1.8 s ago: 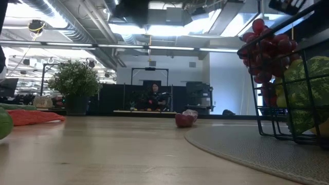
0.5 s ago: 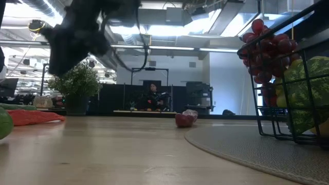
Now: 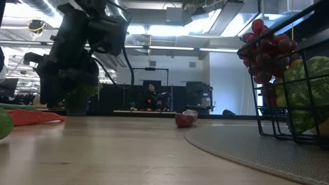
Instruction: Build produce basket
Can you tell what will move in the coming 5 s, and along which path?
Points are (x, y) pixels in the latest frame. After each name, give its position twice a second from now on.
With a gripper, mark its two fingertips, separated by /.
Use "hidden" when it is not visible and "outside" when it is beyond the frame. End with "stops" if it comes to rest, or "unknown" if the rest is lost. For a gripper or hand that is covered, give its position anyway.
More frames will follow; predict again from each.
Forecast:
orange carrot: (32, 117) (31, 117) (34, 117) (63, 103) (126, 54) (166, 14) (188, 4) (189, 5) stops
robot's left gripper: (40, 102)/(46, 105) (37, 113)/(42, 117) (41, 120)/(44, 122) (70, 113)/(70, 113) (144, 53)/(144, 53) (177, 8)/(177, 8) outside outside outside outside outside

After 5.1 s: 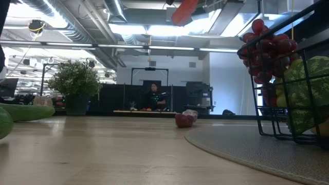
orange carrot: (187, 6) (194, 12) hidden hidden hidden hidden hidden hidden hidden hidden hidden
robot's left gripper: outside outside outside outside outside (184, 2)/outside (184, 2)/outside (179, 9)/(180, 5) (145, 33)/(148, 29) (94, 44)/(97, 42) (48, 71)/(50, 72)

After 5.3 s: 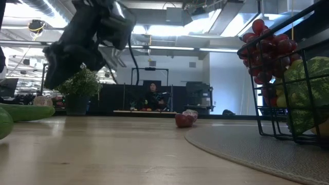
green cucumber: (24, 113) (24, 113) (22, 112) (12, 112) (3, 110) (4, 107) (14, 111) stops
robot's left gripper: (40, 84)/(42, 86) (45, 99)/(48, 101) (39, 106)/(41, 108) (31, 111)/(33, 113) (16, 115)/(18, 118) (15, 116)/(16, 119) (53, 111)/(53, 111) (66, 83)/(66, 83) (79, 65)/(79, 65) (91, 63)/(91, 63) (93, 64)/(93, 64)
robot's right gripper: outside outside outside outside outside outside outside outside/(243, 6) (214, 21)/(216, 27) (190, 60)/(189, 64) (187, 96)/(186, 97)

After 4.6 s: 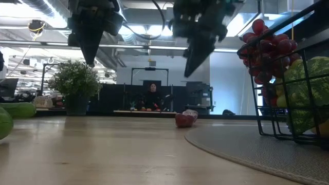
red chili pepper: (186, 119) (186, 119) (186, 119) (186, 119) (185, 119) (185, 119) (185, 119) (185, 119) (186, 119) (187, 106) (201, 119)
robot's right gripper: (187, 69)/(185, 72) (188, 100)/(187, 101) (187, 104)/(186, 105) (187, 105)/(187, 105) (194, 113)/(193, 113) (196, 112)/(195, 112) (188, 104)/(187, 106) (191, 109)/(190, 111) (184, 107)/(183, 108) (182, 114)/(181, 116) (180, 114)/(180, 115)

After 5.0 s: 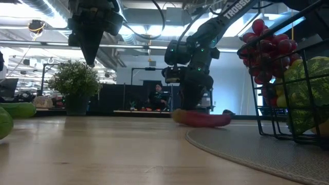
red chili pepper: (201, 119) (199, 119) (199, 119) (200, 119) (201, 119) (202, 112) (204, 81) (212, 47) (217, 26) hidden hidden
robot's left gripper: (93, 64)/(93, 64) (94, 65)/(94, 65) (95, 65)/(95, 65) (95, 65)/(95, 65) (95, 65)/(95, 65) (95, 65)/(95, 65) (93, 66)/(93, 66) (95, 65)/(95, 65) (128, 52)/(128, 52) (147, 41)/(147, 41) (165, 14)/(165, 14)
robot's right gripper: (180, 114)/(180, 115) (181, 94)/(182, 95) (163, 92)/(163, 96) (164, 106)/(165, 108) (163, 111)/(164, 111) (165, 110)/(165, 110) (172, 73)/(172, 73) (181, 38)/(181, 38) outside outside outside

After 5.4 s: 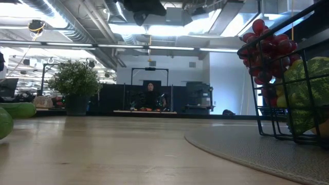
robot's left gripper: (166, 12)/(166, 12) (166, 12)/(166, 12) (166, 13)/(166, 13) (160, 15)/(160, 15) (115, 10)/(115, 10) (72, 19)/(72, 19) (32, 28)/(32, 28) (21, 38)/(21, 38) (27, 41)/(27, 41) (27, 44)/(27, 44) (24, 44)/(22, 42)
robot's right gripper: outside outside (318, 10)/(316, 18) outside outside outside outside (212, 10)/(211, 14) stops

